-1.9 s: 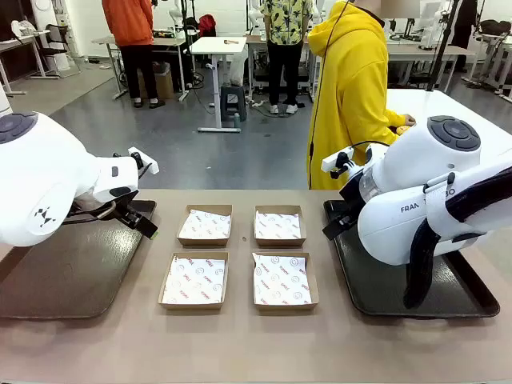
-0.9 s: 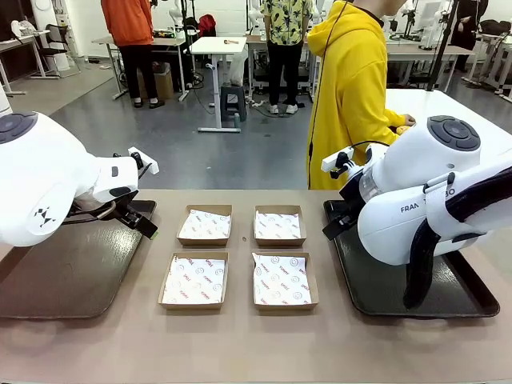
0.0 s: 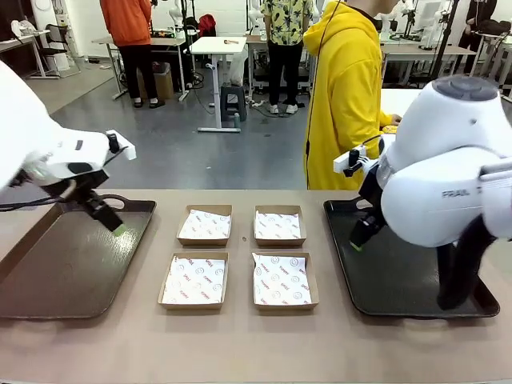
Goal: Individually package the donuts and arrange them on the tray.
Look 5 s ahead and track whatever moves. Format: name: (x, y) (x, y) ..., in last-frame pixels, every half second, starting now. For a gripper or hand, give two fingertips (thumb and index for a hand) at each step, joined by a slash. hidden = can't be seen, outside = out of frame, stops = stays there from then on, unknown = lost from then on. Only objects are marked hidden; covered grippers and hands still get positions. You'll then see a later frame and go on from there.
yellow frosted donut: (394, 130) (387, 120) (377, 123) (351, 124) (309, 124) (285, 130) (286, 137) (279, 136) (264, 140) (262, 144) (269, 144)
chocolate frosted donut: hidden (385, 127) (366, 129) (331, 128) (281, 125) (250, 127) (246, 134) (237, 134) (221, 140) (219, 144) (227, 143)
red frosted donut: hidden hidden hidden (355, 136) (294, 134) (250, 139) (242, 149) (234, 149) (221, 158) (219, 162) (226, 160)
dark donut with pastel sprinkles: hidden (409, 121) (400, 127) (373, 131) (322, 132) (286, 140) (282, 151) (278, 150) (266, 156) (264, 161) (271, 160)
small black serving tray: (404, 137) (399, 128) (386, 133) (355, 135) (304, 134) (270, 139) (263, 150) (257, 150) (243, 156) (241, 160) (248, 159)
hand on the left: outside (410, 134)/(410, 142) (376, 138)/(372, 144) (328, 138)/(321, 142) (266, 132)/(260, 136) (226, 134)/(220, 137) (214, 141)/(208, 144) (202, 141)/(196, 146) (187, 150)/(181, 155) (185, 154)/(179, 158) (194, 152)/(187, 156)
hand on the right: (396, 124)/(402, 122) (399, 115)/(404, 114) (398, 121)/(404, 120) (379, 126)/(385, 127) (337, 131)/(345, 134) (310, 142)/(318, 147) (311, 149)/(322, 158) (310, 148)/(319, 156) (299, 153)/(307, 159) (297, 157)/(305, 163) (303, 156)/(311, 162)
robot's left gripper: (123, 232)/(100, 211) (79, 243)/(59, 219) (87, 241)/(66, 223) (54, 195)/(47, 214) (6, 177)/(12, 209) outside outside stops
robot's right gripper: (382, 223)/(354, 245) (419, 225)/(388, 252) (405, 230)/(375, 242) (433, 206)/(426, 182) (461, 232)/(468, 198) (494, 234)/(505, 199) (492, 235)/(501, 200) (496, 235)/(506, 200) stops

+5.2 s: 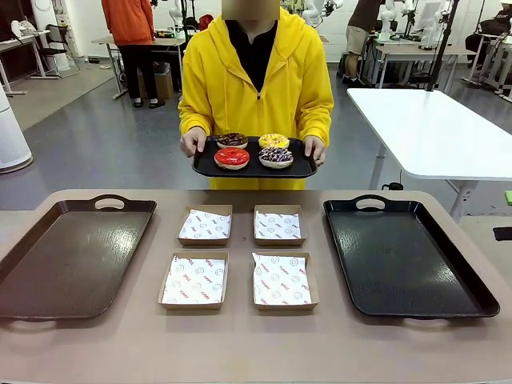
yellow frosted donut: (274, 142) (279, 139) (280, 137) (280, 135) (279, 133) stops
chocolate frosted donut: (232, 142) (238, 138) (240, 136) (240, 134) (239, 132) stops
red frosted donut: (231, 158) (238, 154) (240, 151) (240, 148) (239, 146) (240, 143) stops
dark donut with pastel sprinkles: (276, 158) (281, 153) (283, 151) (281, 148) (281, 146) stops
small black serving tray: (254, 157) (259, 153) (261, 151) (261, 148) (260, 147) stops
hand on the left: (200, 150)/(194, 154) (207, 148)/(200, 152) (210, 147)/(202, 150) (210, 145)/(202, 149) (210, 144)/(202, 148) stops
hand on the right: (307, 154)/(315, 161) (312, 149)/(320, 155) (312, 145)/(320, 152) (312, 144)/(320, 150) (309, 143)/(318, 148) stops
robot's right gripper: (496, 235)/(506, 200) (482, 228)/(484, 194) (390, 179)/(367, 150) (355, 191)/(321, 177) (345, 201)/(309, 192) (347, 201)/(311, 193) (340, 204)/(304, 196) (322, 211)/(288, 210) (321, 221)/(288, 220) (322, 221)/(290, 220) (318, 221)/(288, 220)

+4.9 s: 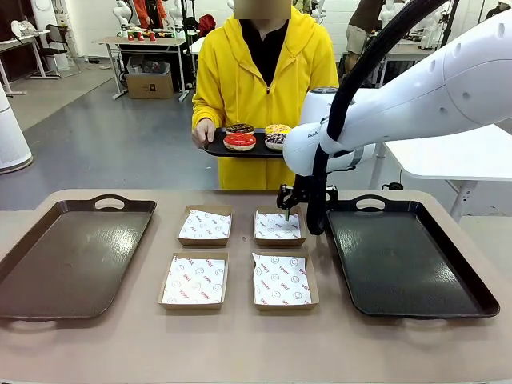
paper-lined cardboard box: (279, 226) (279, 226) (280, 226) (279, 224) (278, 207) (280, 182) (279, 173) (279, 166) stops
yellow frosted donut: (278, 131) (277, 132) (277, 132) (276, 133) (275, 133) (274, 132) (271, 133) (269, 134) (264, 138) (274, 159) (274, 166)
chocolate frosted donut: (239, 130) (239, 131) (238, 132) (238, 132) (237, 132) (234, 132) (232, 134) (231, 137) stops
red frosted donut: (239, 142) (238, 143) (238, 144) (238, 145) (236, 145) (233, 145) (231, 148) (230, 152) (233, 155) stops
dark donut with pastel sprinkles: (281, 142) (280, 143) (279, 144) (279, 145) (277, 145) (274, 144) (272, 146) stops
small black serving tray: (260, 142) (259, 144) (259, 145) (259, 146) (257, 146) (254, 146) (253, 148) (252, 150) (254, 153) stops
hand on the left: (210, 141)/(203, 145) (209, 142)/(202, 145) (209, 143)/(202, 146) (208, 144)/(201, 148) (206, 144)/(199, 147) (215, 140)/(212, 144) (244, 137)/(249, 141) (264, 135)/(278, 139) (250, 138)/(272, 142) (255, 162)/(281, 164) (230, 134)/(250, 130)
robot's right gripper: (319, 221)/(288, 220) (306, 225)/(297, 225) (304, 227)/(298, 226) (301, 225)/(300, 225) (301, 204)/(300, 204) (306, 166)/(305, 165) (305, 159)/(305, 159) stops

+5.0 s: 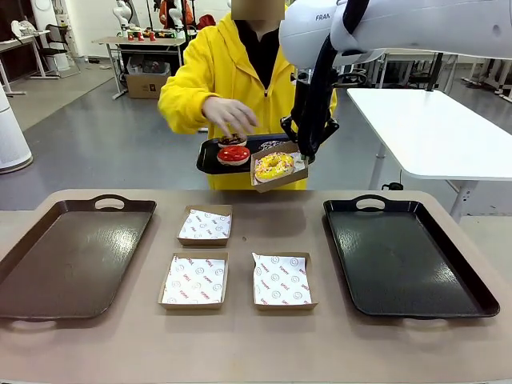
paper-lined cardboard box: (279, 167) (279, 167) (338, 173) (372, 191) (376, 199) (375, 199) (375, 199) (375, 199) (375, 199) (373, 201) (368, 206)
yellow frosted donut: (274, 166) (274, 166) (331, 174) (364, 192) (368, 200) (367, 200) (367, 200) (367, 200) (367, 200) (365, 202) (361, 207)
chocolate frosted donut: (232, 141) (229, 142) (223, 140) (222, 139) (228, 137) (237, 134) (241, 133) stops
red frosted donut: (234, 155) (230, 156) (223, 153) (222, 152) (228, 150) (237, 148) (241, 146) stops
small black serving tray: (254, 154) (251, 155) (245, 153) (243, 152) (250, 150) (258, 148) (263, 147) stops
hand on the left: (230, 134)/(250, 130) (196, 149)/(192, 156) (189, 147)/(185, 154) (187, 146)/(183, 153) (195, 144)/(191, 150) (203, 141)/(199, 147) (208, 139)/(204, 145) stops
hand on the right: (301, 146)/(310, 152) (298, 147)/(307, 153) (294, 149)/(303, 153) (292, 149)/(302, 153) (299, 148)/(309, 152) (306, 147)/(316, 151) stops
robot's left gripper: outside outside (13, 172)/(15, 207) (113, 149)/(91, 174) (159, 181)/(127, 190) (180, 191)/(148, 194) (188, 198)/(157, 200) (191, 203)/(160, 205) (191, 202)/(159, 204) (190, 206)/(158, 208) (194, 214)/(162, 214)
robot's right gripper: (305, 159)/(304, 159) (305, 159)/(305, 159) (356, 160)/(356, 160) (400, 187)/(400, 186) (398, 198)/(397, 198) (398, 196)/(398, 195) (398, 196)/(398, 195) (398, 196)/(398, 195) (398, 196)/(398, 195) (396, 198)/(396, 198) (390, 201)/(390, 201)

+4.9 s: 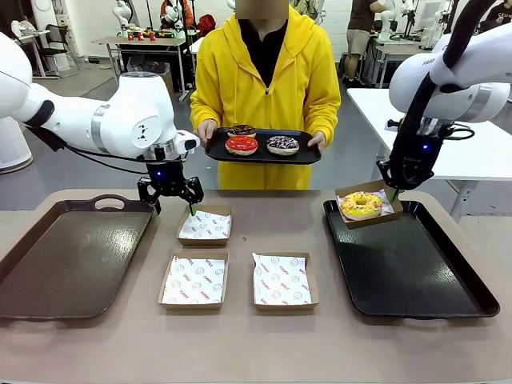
paper-lined cardboard box: (369, 205) (367, 210) (365, 215) (364, 219) (363, 223) stops
paper-lined cardboard box: (206, 226) (206, 226) (206, 226) (206, 226) (206, 226) (206, 226) (205, 226) (205, 226) (204, 206) (202, 176) (203, 168)
yellow frosted donut: (361, 206) (360, 211) (359, 217) (359, 220) (358, 223) stops
hand on the left: (209, 138)/(205, 144) (210, 138)/(206, 144) (211, 138)/(207, 144) (211, 138)/(207, 144) (210, 138)/(206, 144) (210, 138)/(206, 144) (210, 137)/(206, 143) (210, 137)/(206, 143) (209, 136)/(205, 143) (213, 133)/(205, 141) (222, 134)/(225, 138)
robot's left gripper: (193, 215)/(160, 214) (197, 218)/(166, 216) (199, 224)/(169, 222) (202, 226)/(171, 223) (202, 225)/(173, 222) (198, 225)/(179, 223) (190, 225)/(186, 224) (188, 223)/(188, 223) (186, 204)/(185, 204) (181, 168)/(181, 168) (184, 159)/(184, 159)
robot's right gripper: (391, 201)/(391, 201) (387, 204)/(387, 204) (387, 210)/(387, 210) (385, 214)/(385, 214) (385, 214)/(384, 214) (387, 216)/(377, 214) (397, 214)/(369, 211) (400, 213)/(367, 209) (407, 192)/(380, 177) (472, 178)/(464, 145) (495, 195)/(497, 160)

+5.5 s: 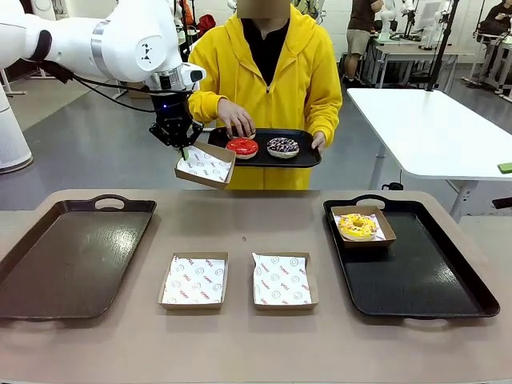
paper-lined cardboard box: (206, 166) (206, 166) (206, 166) (206, 168) (206, 167) (206, 167) (197, 168) (155, 172) (128, 176) (121, 181) (115, 186)
chocolate frosted donut: (241, 132) (233, 119) (222, 141) (211, 162) (210, 169) (210, 170) (202, 170) (162, 175) (135, 180) (128, 185) (122, 190)
hand on the left: (230, 135)/(250, 134) (219, 119)/(243, 117) (204, 137)/(229, 140) (191, 158)/(211, 166) (221, 148)/(220, 152) (216, 142)/(211, 146) (202, 140)/(198, 145) (203, 141)/(198, 147) (204, 141)/(200, 148) (207, 140)/(202, 147) (209, 140)/(205, 146)
robot's left gripper: (185, 159)/(185, 159) (185, 159)/(185, 159) (185, 159)/(185, 159) (185, 159)/(185, 159) (185, 159)/(185, 159) (185, 159)/(185, 159) (184, 159)/(183, 159) (139, 154)/(138, 154) (96, 174)/(96, 174) (89, 182)/(89, 182) (90, 181)/(90, 181)
robot's right gripper: (496, 206)/(501, 172) (499, 208)/(504, 174) (499, 208)/(504, 174) (499, 208)/(504, 174) (499, 208)/(504, 174) (499, 208)/(504, 174) (494, 208)/(497, 174) (441, 205)/(424, 179) (388, 221)/(363, 204) (384, 227)/(359, 210) (383, 227)/(357, 211)

